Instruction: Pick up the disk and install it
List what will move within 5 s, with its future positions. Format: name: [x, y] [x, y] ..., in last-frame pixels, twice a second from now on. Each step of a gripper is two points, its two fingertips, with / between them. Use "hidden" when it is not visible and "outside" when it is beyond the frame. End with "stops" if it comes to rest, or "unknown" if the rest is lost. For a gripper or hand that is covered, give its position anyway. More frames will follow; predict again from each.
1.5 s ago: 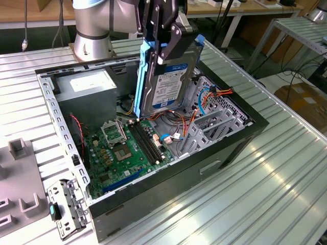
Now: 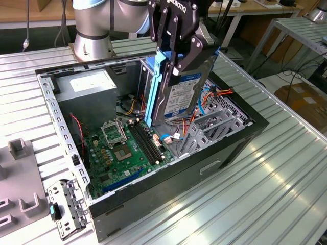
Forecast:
hard disk in blue caddy: [179, 88] [180, 88] [180, 88] [180, 89] [187, 92] [195, 91] [205, 89] [214, 89] [219, 91] [224, 93] [226, 94]
gripper: [164, 73]/[173, 84] [165, 74]/[173, 84] [165, 74]/[173, 84] [165, 74]/[174, 84] [169, 78]/[178, 89] [179, 77]/[188, 87] [190, 75]/[200, 84] [203, 73]/[212, 82] [211, 75]/[221, 84] [217, 77]/[227, 86] [218, 79]/[228, 88]

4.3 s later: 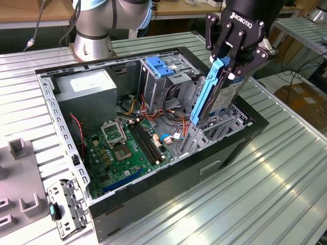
hard disk in blue caddy: [223, 92] [226, 94] [225, 95] [225, 96] [225, 96] [224, 98] [223, 101] [221, 104] [218, 109] [215, 114] [212, 119]
gripper: [215, 77]/[225, 86] [219, 78]/[228, 87] [218, 80]/[227, 89] [218, 81]/[227, 89] [218, 81]/[227, 90] [218, 81]/[227, 90] [216, 84]/[225, 93] [214, 88]/[223, 97] [212, 93]/[220, 101] [210, 97]/[218, 105] [208, 102]/[216, 110]

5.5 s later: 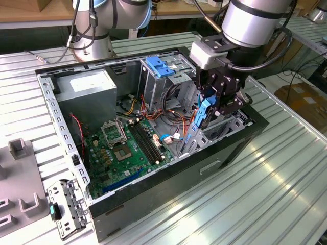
hard disk in blue caddy: [209, 124] [208, 126] [207, 129] [206, 132] stops
gripper: [204, 108]/[212, 117] [204, 109]/[211, 118] [203, 108]/[213, 119] [204, 110]/[211, 118] [208, 114]/[208, 114] [208, 114]/[208, 114] [208, 114]/[208, 114] [208, 114]/[208, 114] [211, 113]/[211, 113] [216, 111]/[216, 111] [216, 111]/[216, 111]

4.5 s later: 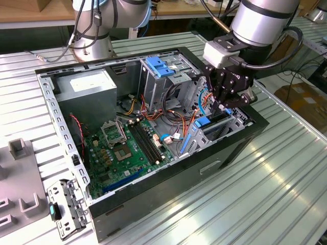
gripper: [216, 111]/[216, 111] [216, 111]/[216, 111] [216, 110]/[217, 110] [218, 108]/[218, 108] [220, 106]/[221, 106] [222, 105]/[222, 105] [223, 104]/[223, 104] [224, 102]/[224, 103] [225, 100]/[225, 100] [227, 98]/[227, 99] [229, 96]/[229, 96]

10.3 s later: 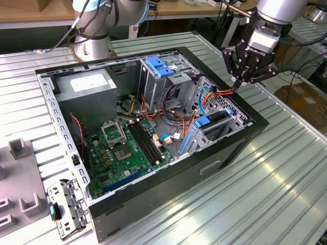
gripper: [235, 89]/[235, 89] [235, 88]/[235, 89] [235, 88]/[235, 88] [235, 88]/[235, 88] [234, 87]/[234, 87] [232, 84]/[232, 84] [231, 83]/[231, 83] [234, 86]/[234, 86] [234, 86]/[235, 87] [230, 87]/[238, 88] [229, 88]/[237, 89]

